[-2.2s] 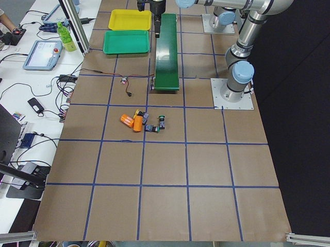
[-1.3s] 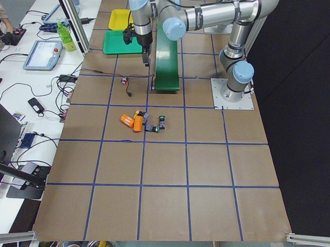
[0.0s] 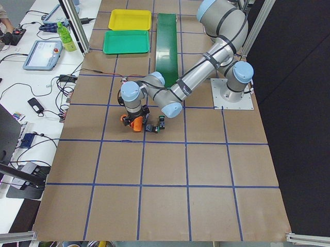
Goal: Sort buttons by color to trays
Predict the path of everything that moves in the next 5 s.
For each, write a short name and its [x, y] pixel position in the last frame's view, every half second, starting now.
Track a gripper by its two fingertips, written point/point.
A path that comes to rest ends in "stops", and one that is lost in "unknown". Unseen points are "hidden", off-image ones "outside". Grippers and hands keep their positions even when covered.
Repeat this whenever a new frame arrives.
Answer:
plain orange cylinder: [138, 123] [138, 124] [138, 125] [139, 123] [141, 116] [147, 88] [158, 75] [162, 71] [165, 68] [165, 65] [165, 63]
robot's left gripper: [131, 125]/[144, 117] [131, 125]/[145, 120] [131, 123]/[143, 119] [132, 121]/[140, 119] [136, 110]/[143, 107] [146, 80]/[153, 77] [160, 68]/[167, 66] [162, 69]/[169, 68] [161, 65]/[172, 62] [152, 77]/[161, 69] [128, 103]/[135, 92]

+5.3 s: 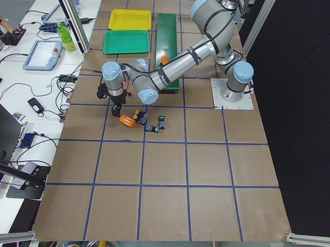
orange cylinder with white print: [127, 121] [128, 121] [128, 121] [129, 122] [131, 113] [133, 99] [142, 85] [160, 71] [165, 67] [165, 66] hidden
robot's left gripper: [119, 116]/[124, 104] [122, 128]/[125, 115] [125, 129]/[127, 116] [126, 128]/[128, 115] [127, 127]/[130, 118] [125, 116]/[128, 109] [144, 79]/[149, 74] [160, 68]/[166, 66] [163, 70]/[170, 69] [157, 66]/[170, 63] [147, 88]/[157, 78]

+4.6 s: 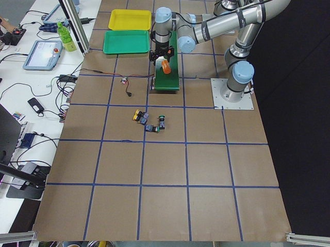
orange cylinder with white print: [166, 66] hidden hidden [166, 61] [166, 60] [166, 58] [166, 57] hidden hidden [166, 51] [166, 50]
green push button: [162, 122] [162, 122] [162, 122] [162, 122] [162, 122] [163, 118] [164, 106] [165, 88] [165, 70] [166, 66] [167, 65]
robot's left gripper: [155, 66]/[167, 63] [146, 95]/[155, 85] [154, 118]/[161, 106] [154, 122]/[166, 115] [156, 123]/[169, 118] [159, 120]/[165, 118] [163, 103]/[168, 102] [164, 75]/[168, 74] [166, 68]/[172, 66] [157, 68]/[169, 63] [148, 100]/[158, 90]

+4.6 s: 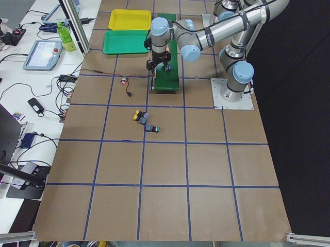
plain orange cylinder: hidden hidden [166, 30] [166, 29] [166, 28] hidden hidden hidden [166, 22] [166, 21] [166, 19]
orange cylinder with white print: [166, 51] [166, 49] [166, 48] [166, 46] [166, 45] [166, 43] [166, 42] [166, 40] [166, 39] [166, 37] [166, 35]
green push button: [167, 66] [167, 64] [167, 63] [167, 61] [167, 59] [167, 58] [167, 56] [167, 55] [167, 53] [167, 51] [167, 50]
green push button: [152, 129] [152, 129] [152, 129] [152, 129] [152, 129] [154, 108] [157, 83] [160, 71] [163, 71] hidden hidden
robot's left gripper: [154, 72]/[166, 66] [147, 110]/[156, 99] [147, 130]/[153, 118] [148, 133]/[152, 120] [148, 131]/[150, 123] [147, 121]/[148, 115] [153, 80]/[153, 76] [160, 73]/[159, 69] [158, 75]/[157, 65] [141, 93]/[142, 81] [133, 121]/[136, 109]
robot's right gripper: outside outside outside outside outside outside outside outside outside outside [159, 1]/outside

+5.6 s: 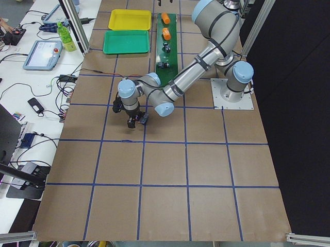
plain orange cylinder: [166, 18] [166, 17] [166, 16] [166, 14] [166, 13] [165, 12] [163, 11] [161, 10] [159, 9] hidden hidden
orange cylinder with white print: [166, 33] [166, 32] [166, 31] [166, 29] [166, 28] [166, 26] hidden hidden hidden hidden hidden
green push button: [167, 47] [167, 46] [167, 44] [167, 43] [167, 41] [167, 40] hidden hidden hidden hidden [161, 31]
green push button: [163, 65] [163, 63] [163, 61] [163, 60] [163, 58] [163, 56] hidden hidden hidden hidden [163, 47]
yellow push button: [140, 119] [140, 120] [140, 120] [140, 120] [142, 111] [145, 101] [153, 90] [161, 78] [167, 69] hidden hidden
robot's left gripper: [134, 127]/[138, 114] [135, 128]/[139, 115] [134, 129]/[138, 116] [136, 128]/[139, 118] [138, 124]/[139, 119] [143, 100]/[144, 96] [160, 77]/[160, 73] [166, 73]/[166, 69] [160, 74]/[160, 65] [142, 90]/[143, 79] [139, 113]/[142, 102]
robot's right gripper: [160, 7]/[171, 4] [159, 12]/[170, 10] [158, 13]/[169, 11] [159, 14]/[169, 11] [159, 15]/[169, 12] [162, 20]/[172, 17] [162, 23]/[172, 20] [163, 29]/[173, 25] [161, 33]/[171, 29] [161, 34]/[171, 30] [163, 35]/[169, 32]

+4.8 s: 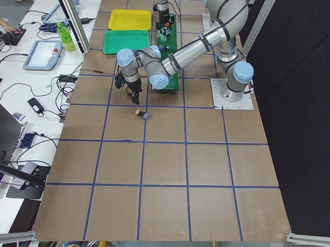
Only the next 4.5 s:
orange cylinder with white print: hidden hidden hidden [166, 16] [166, 14] [166, 13] [166, 11] [166, 11] stops
green push button: [167, 32] [155, 30] [144, 27] [134, 26] [131, 30] [127, 33] [124, 36] stops
green push button: [163, 48] [163, 46] [163, 45] [163, 43] hidden hidden hidden hidden [163, 36] [163, 34]
yellow push button: hidden hidden hidden [167, 60] [167, 58] [167, 57] [167, 55] [167, 53] [167, 52] [167, 50]
yellow push button: [142, 114] [143, 112] [144, 110] [147, 106] [153, 93] [159, 80] [165, 68] [165, 67] [165, 65] [165, 63]
robot's left gripper: [138, 104]/[141, 93] [141, 119]/[145, 107] [143, 120]/[146, 112] [149, 110]/[151, 104] [158, 81]/[158, 76] [166, 72]/[165, 67] [164, 71]/[162, 62] [153, 55]/[152, 45] [154, 46]/[153, 35] [155, 40]/[156, 29]
robot's right gripper: [161, 34]/[171, 30] [164, 34]/[168, 32] [152, 28]/[156, 26] [131, 31]/[135, 30] [123, 35]/[128, 34] [127, 24]/[137, 21] [145, 9]/[151, 3] [159, 13]/[162, 5] [161, 23]/[161, 16] [159, 32]/[159, 25]

